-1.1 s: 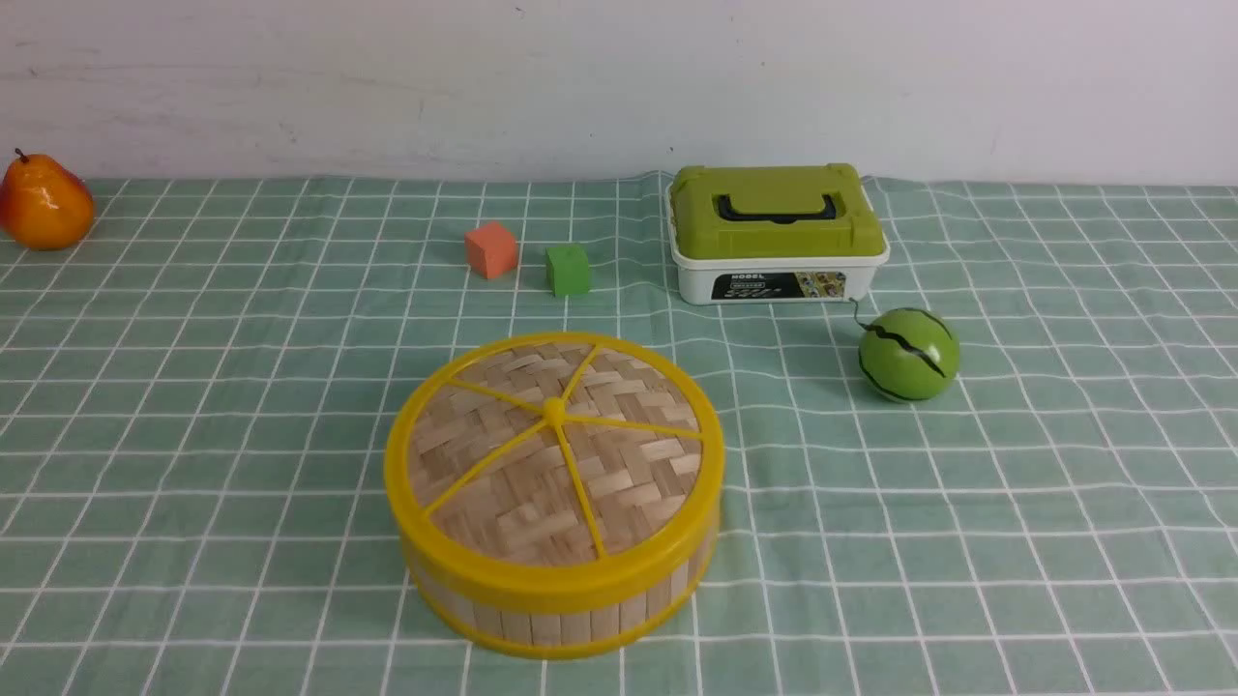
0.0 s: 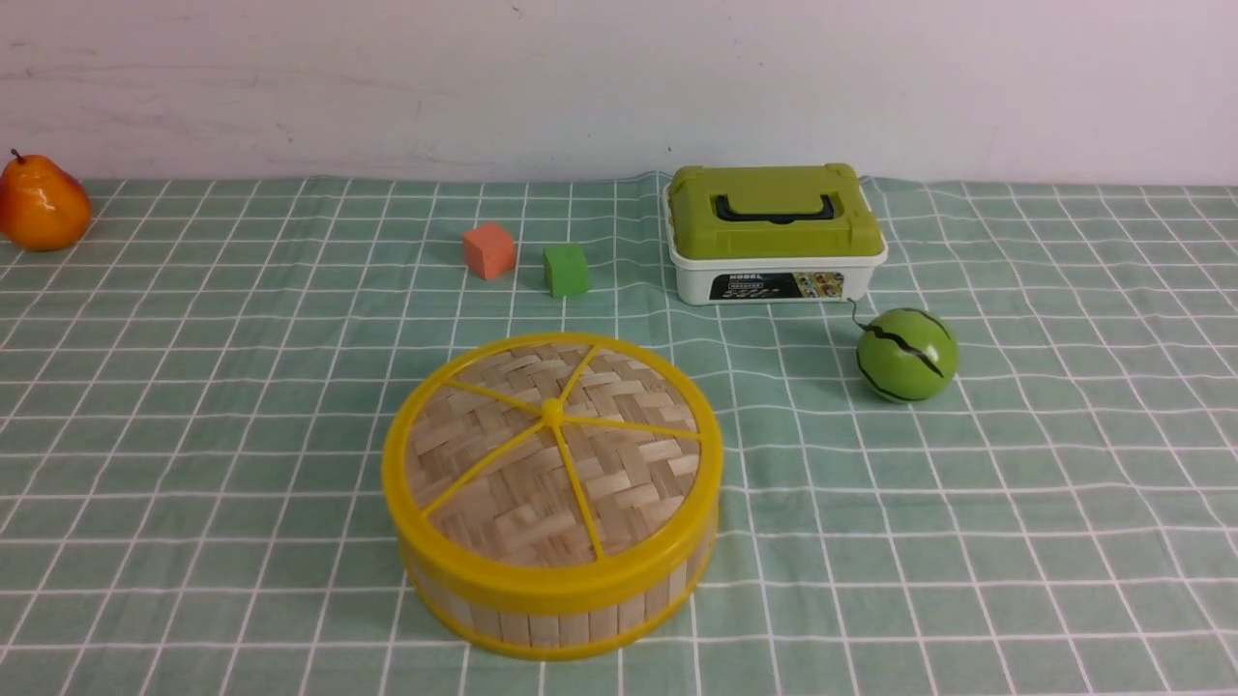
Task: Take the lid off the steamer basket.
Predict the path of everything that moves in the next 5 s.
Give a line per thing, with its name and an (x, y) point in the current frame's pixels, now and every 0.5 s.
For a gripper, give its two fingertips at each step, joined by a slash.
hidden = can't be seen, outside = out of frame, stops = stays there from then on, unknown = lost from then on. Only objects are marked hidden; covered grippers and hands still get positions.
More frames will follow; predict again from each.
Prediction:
yellow-rimmed woven bamboo lid: (553, 466) (553, 466) (553, 466) (553, 466) (553, 466) (553, 466) (553, 466) (553, 466) (584, 419) (780, 422) (992, 512)
robot's right gripper: outside outside outside outside outside (1112, 510)/(1115, 507) (666, 400)/(692, 377) (517, 412)/(569, 375) (537, 410)/(548, 402) (740, 203)/(754, 195) (980, 478)/(993, 474)

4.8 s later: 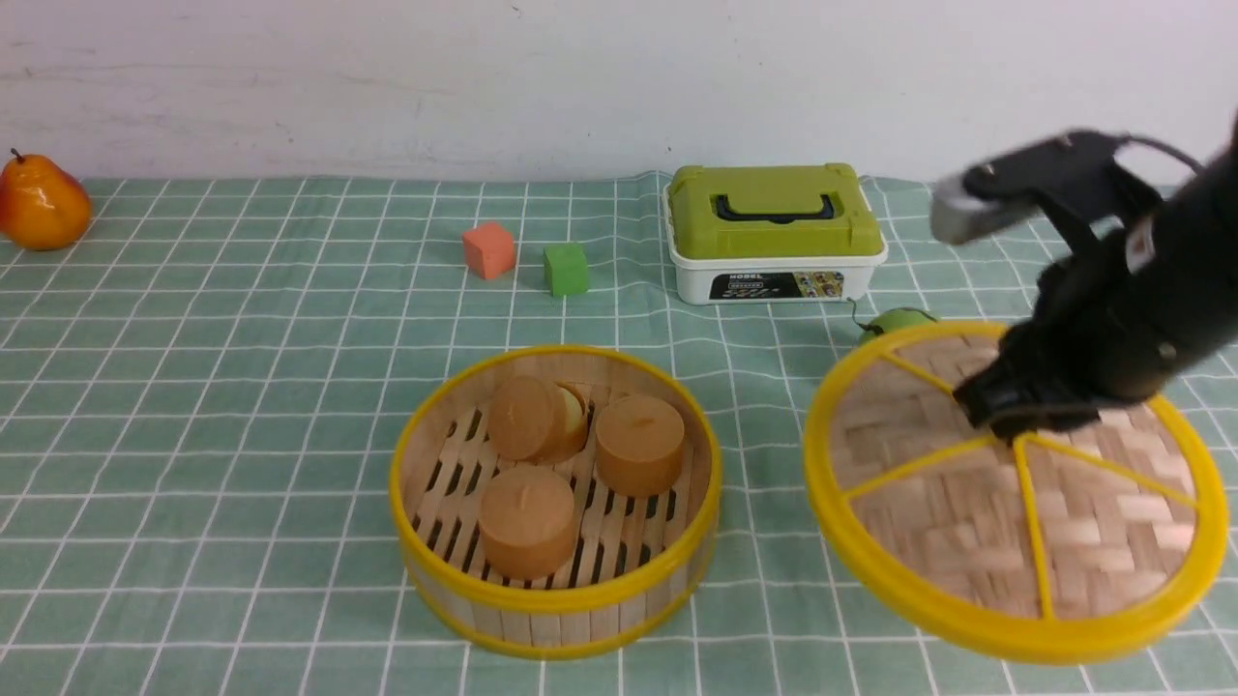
yellow-rimmed woven bamboo lid: (1016, 491) (946, 555) stops
robot's right gripper: (982, 410)/(996, 404) (934, 504)/(950, 500) (987, 367)/(1041, 354) outside outside outside outside outside stops

